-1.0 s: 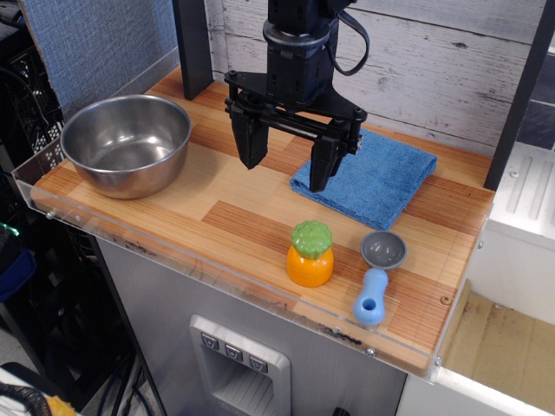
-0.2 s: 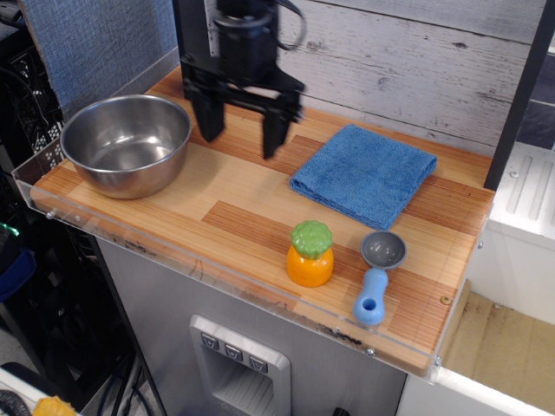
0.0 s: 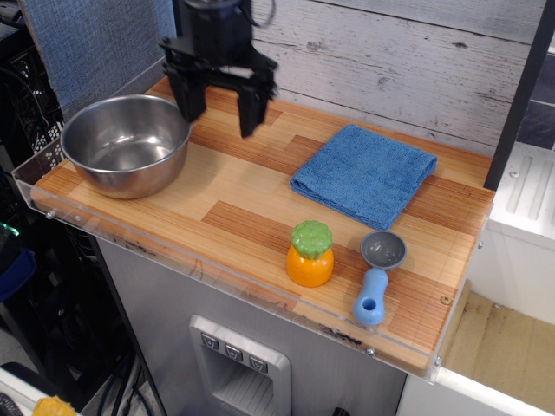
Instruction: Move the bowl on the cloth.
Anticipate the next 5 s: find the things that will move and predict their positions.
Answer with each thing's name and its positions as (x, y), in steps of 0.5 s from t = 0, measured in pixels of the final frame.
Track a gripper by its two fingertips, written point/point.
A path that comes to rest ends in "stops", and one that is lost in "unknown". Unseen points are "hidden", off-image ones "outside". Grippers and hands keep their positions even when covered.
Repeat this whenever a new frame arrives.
stainless steel bowl: (127, 146) (127, 146) (127, 146) (135, 141) (143, 136) (98, 130) (179, 104) (289, 107) (328, 120) (337, 141) (342, 143)
black robot gripper: (192, 121)/(246, 137) (177, 126)/(229, 142) (169, 140)/(219, 157) (177, 148)/(208, 162) (186, 156)/(198, 167) (147, 136)/(162, 147) (225, 114)/(242, 124) (337, 122)/(353, 133) (378, 137)/(393, 149) (383, 160)/(398, 171) (370, 157)/(396, 169)

